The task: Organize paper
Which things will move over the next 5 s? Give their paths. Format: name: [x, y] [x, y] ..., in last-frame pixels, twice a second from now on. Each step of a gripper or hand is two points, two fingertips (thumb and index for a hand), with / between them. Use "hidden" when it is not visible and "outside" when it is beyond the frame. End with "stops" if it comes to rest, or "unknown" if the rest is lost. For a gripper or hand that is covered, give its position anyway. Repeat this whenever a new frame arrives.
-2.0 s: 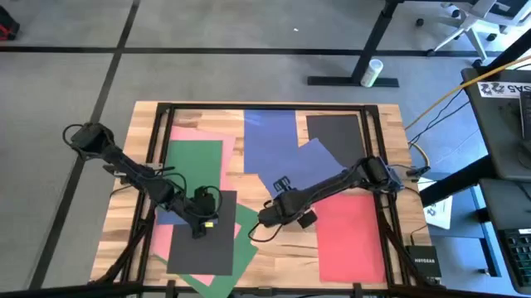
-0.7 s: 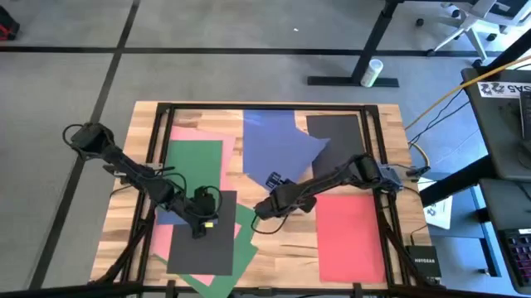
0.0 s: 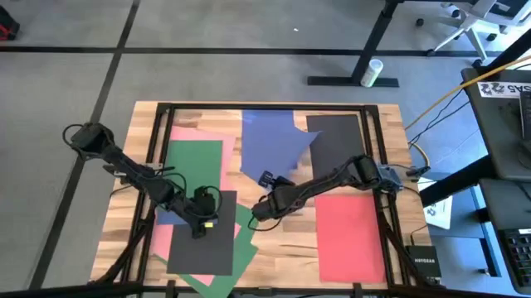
blue paper sheet: [279, 155] [271, 153] [265, 160] stops
left gripper: [212, 226]/[212, 222] [212, 226]/[212, 222] [211, 225]/[211, 221] [211, 225]/[211, 221] [211, 225]/[211, 221] [212, 225]/[212, 221] [217, 219]/[217, 214] [232, 190]/[231, 185] [236, 187]/[235, 184] stops
right gripper: [269, 189]/[271, 186] [264, 190]/[266, 187] [260, 197]/[262, 195] [262, 197]/[267, 190] [262, 202]/[270, 192] [257, 209]/[268, 196] [251, 209]/[260, 198] [248, 208]/[254, 201] [252, 207]/[256, 202] [256, 206]/[260, 201] [260, 205]/[263, 201]

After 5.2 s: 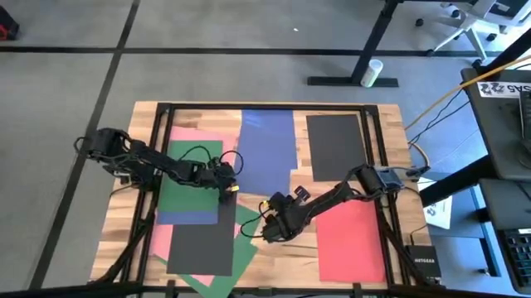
blue paper sheet: [265, 162] [268, 164] [267, 162] [268, 163] [269, 163] [269, 163] [267, 162] [266, 160] [261, 156] [256, 151] [257, 150]
right gripper: [261, 205]/[264, 201] [256, 204]/[260, 200] [264, 201]/[267, 198] [265, 202]/[269, 199] [265, 200]/[268, 196] [267, 197]/[270, 194] [270, 194]/[274, 191] [271, 188]/[275, 184] [271, 185]/[275, 182] [271, 184]/[275, 180] [269, 177]/[272, 174]

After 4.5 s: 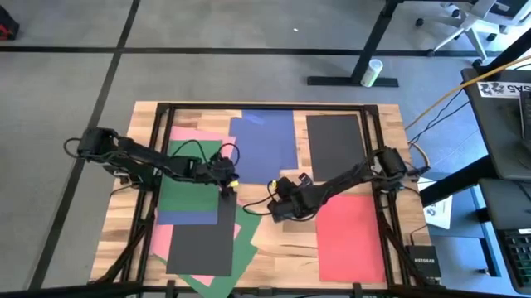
blue paper sheet: [256, 151] [257, 150] [258, 149] [260, 149] [262, 148] [264, 148] [264, 148] [264, 148] [264, 148] [264, 146] [264, 144]
right gripper: [271, 184]/[275, 180] [269, 177]/[272, 174] [266, 170]/[269, 167] [265, 171]/[268, 167] [263, 173]/[267, 170] [262, 175]/[265, 172] [260, 174]/[264, 171] [258, 172]/[262, 169] [261, 172]/[264, 168] [265, 168]/[268, 165] [267, 166]/[270, 163]

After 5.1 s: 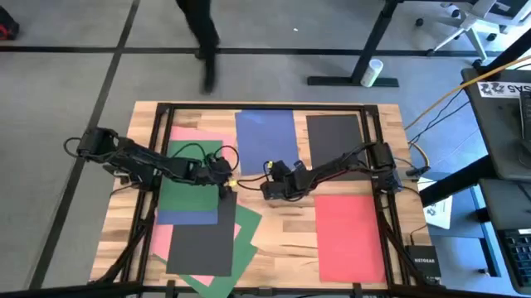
left gripper: [236, 184]/[235, 179] [240, 160]/[238, 156] [251, 153]/[250, 150] [252, 154]/[250, 151] [251, 152]/[249, 149] [247, 141]/[245, 139] [242, 128]/[241, 126] [241, 121]/[239, 118] stops
right gripper: [267, 166]/[270, 162] [271, 176]/[274, 173] [271, 178]/[275, 175] [274, 166]/[277, 163] [283, 160]/[286, 156] [286, 156]/[290, 153] [288, 153]/[292, 150] [289, 152]/[292, 149] [286, 151]/[289, 148] stops
passerby's hand: outside [111, 66]/[122, 71] [79, 102]/[91, 102] [55, 157]/[73, 148] outside outside outside outside outside outside outside

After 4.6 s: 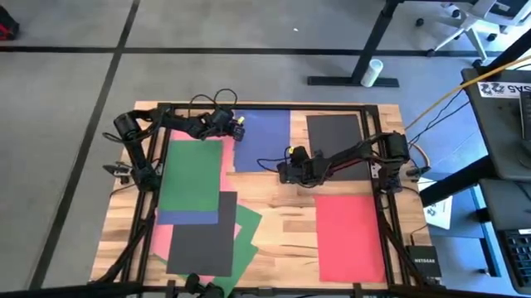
right gripper: [289, 151]/[292, 147] [288, 147]/[291, 144] [287, 143]/[290, 140] [286, 142]/[290, 139] [286, 143]/[290, 139] [281, 150]/[284, 146] [273, 157]/[276, 154] stops

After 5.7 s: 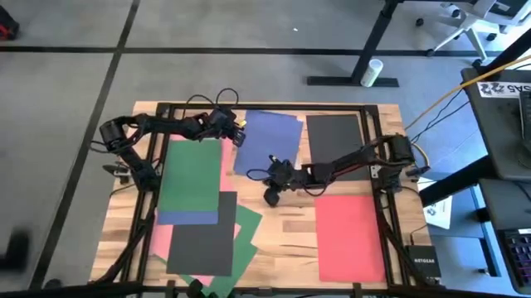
left gripper: [246, 123]/[244, 120] [246, 124]/[245, 122] [246, 125]/[245, 123] [246, 125]/[245, 123] [247, 126]/[245, 123] [249, 131]/[247, 128] [242, 153]/[241, 150] [223, 191]/[222, 187] [209, 223]/[208, 217] [193, 254]/[193, 246] [186, 270]/[187, 261]
right gripper: [270, 160]/[273, 156] [283, 150]/[286, 146] [292, 142]/[295, 138] [296, 135]/[299, 132] [296, 129]/[300, 126] [295, 127]/[299, 124] [293, 137]/[297, 133] [283, 170]/[288, 163] [264, 201]/[269, 193] [248, 230]/[251, 221] [250, 243]/[252, 234]
passerby's hand: outside [4, 118]/[4, 127] [26, 58]/[25, 71] outside outside outside outside outside outside outside outside

